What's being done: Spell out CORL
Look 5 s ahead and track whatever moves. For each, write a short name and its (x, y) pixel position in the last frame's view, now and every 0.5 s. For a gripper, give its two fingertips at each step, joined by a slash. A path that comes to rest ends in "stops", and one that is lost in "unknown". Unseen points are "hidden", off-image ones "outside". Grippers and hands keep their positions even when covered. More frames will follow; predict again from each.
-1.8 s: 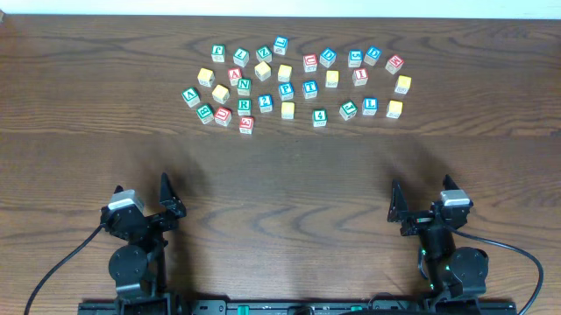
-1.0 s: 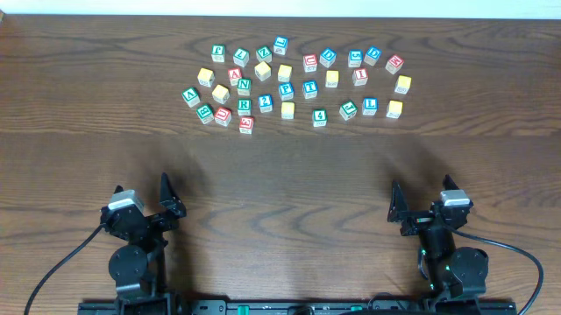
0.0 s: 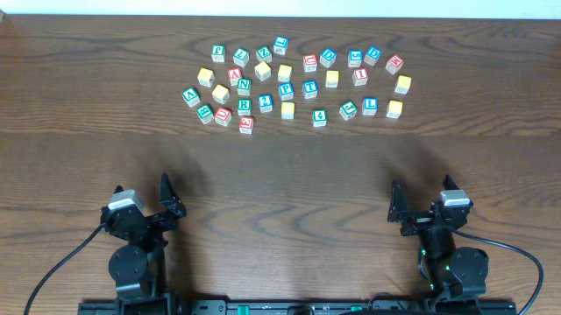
robot's left gripper: (123, 188)/(163, 176) (123, 188)/(163, 176) (123, 188)/(163, 176) (123, 188)/(163, 176) (123, 188)/(163, 176) (123, 188)/(163, 176) (122, 187)/(162, 175) (105, 143)/(152, 132) (108, 91)/(156, 83) (135, 54)/(181, 51) (172, 64)/(214, 64)
robot's right gripper: (395, 180)/(442, 176) (395, 180)/(442, 176) (395, 180)/(442, 176) (395, 180)/(442, 176) (395, 180)/(442, 176) (395, 180)/(442, 176) (399, 175)/(450, 169) (414, 164)/(473, 157) (402, 111)/(459, 94) (373, 66)/(417, 48) (365, 75)/(405, 63)

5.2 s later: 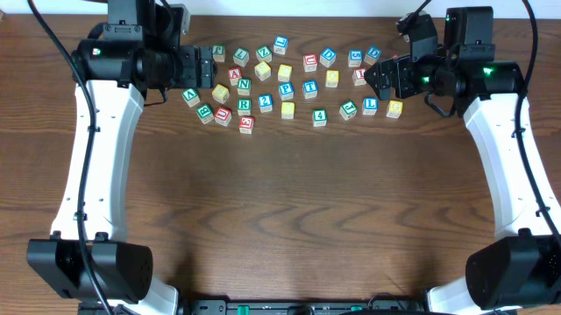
robot's left gripper: (173, 69)/(214, 69) (173, 69)/(214, 69) (173, 68)/(214, 63) (206, 66)/(247, 62) (207, 67)/(249, 65) (210, 79)/(250, 79) (222, 55)/(261, 56) (257, 41)/(288, 48) (277, 60)/(299, 67) (273, 63)/(290, 67) (279, 65)/(293, 67)
robot's right gripper: (366, 75)/(405, 63) (375, 75)/(418, 68) (384, 76)/(427, 76) stops

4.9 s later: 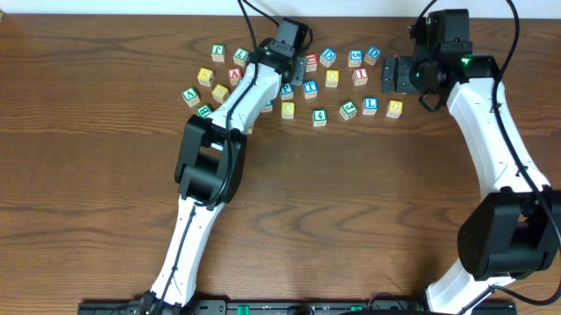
yellow letter block: hidden hidden hidden hidden hidden (272, 144) hidden hidden (268, 164) stops
robot's left gripper: (279, 64)/(293, 67) (279, 65)/(293, 68) (280, 70)/(291, 72) (281, 66)/(291, 67) (258, 53)/(270, 54) (254, 109)/(266, 111) (265, 158)/(275, 159) (261, 161)/(272, 161) (260, 161)/(275, 161) (266, 162)/(281, 164) (266, 161)/(280, 164)

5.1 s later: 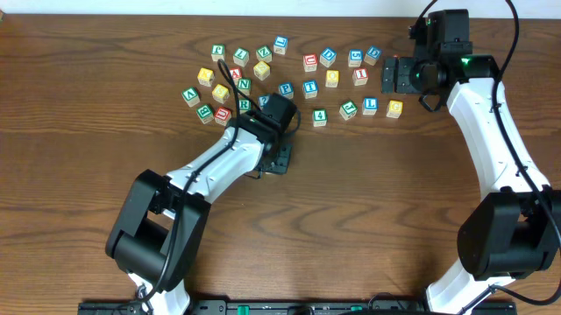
yellow letter block: hidden hidden hidden (288, 110) (288, 110) (288, 110) (288, 111) (289, 117) (289, 146) (289, 165) (288, 165)
robot's left gripper: (263, 160)/(278, 163) (247, 112)/(267, 113) (215, 107)/(242, 108) (176, 107)/(203, 102) (146, 127)/(173, 119) stops
robot's right gripper: (383, 75)/(426, 76) (383, 75)/(426, 76) (377, 75)/(419, 76) (319, 67)/(355, 62) (271, 78)/(301, 78) (276, 98)/(297, 100) (281, 107)/(296, 108) (287, 110)/(294, 110) (292, 128)/(299, 128) (285, 165)/(292, 164) (284, 163)/(291, 162)

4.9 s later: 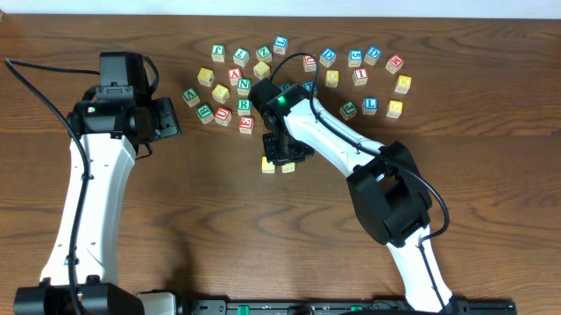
robot's right gripper: (284, 162)/(291, 161) (282, 170)/(294, 168) (280, 163)/(299, 161) (290, 105)/(312, 103) (326, 79)/(352, 80) (325, 79)/(353, 79) (325, 76)/(353, 76) (327, 73)/(357, 75) (328, 72)/(358, 73) (332, 70)/(361, 73) (344, 66)/(375, 71)

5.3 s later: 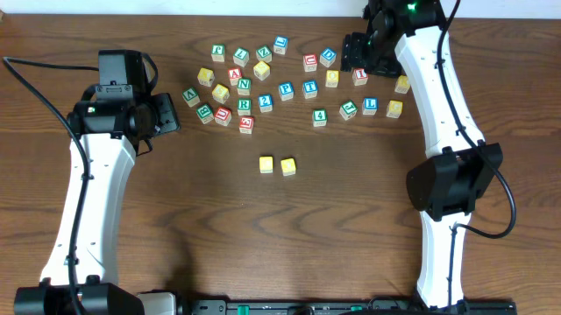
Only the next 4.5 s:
robot's left gripper: (142, 122)/(170, 114) (142, 122)/(170, 114) (142, 121)/(170, 113) (142, 118)/(169, 110) (142, 118)/(169, 110) (142, 118)/(169, 110) (122, 120)/(149, 110) (99, 125)/(127, 113) stops
robot's right gripper: (344, 66)/(375, 71) (342, 62)/(375, 66) (341, 57)/(374, 61) (335, 65)/(367, 69) (332, 67)/(364, 69) (304, 65)/(336, 64) (244, 66)/(274, 62) (226, 91)/(251, 89) (233, 104)/(254, 102) (240, 106)/(253, 104)

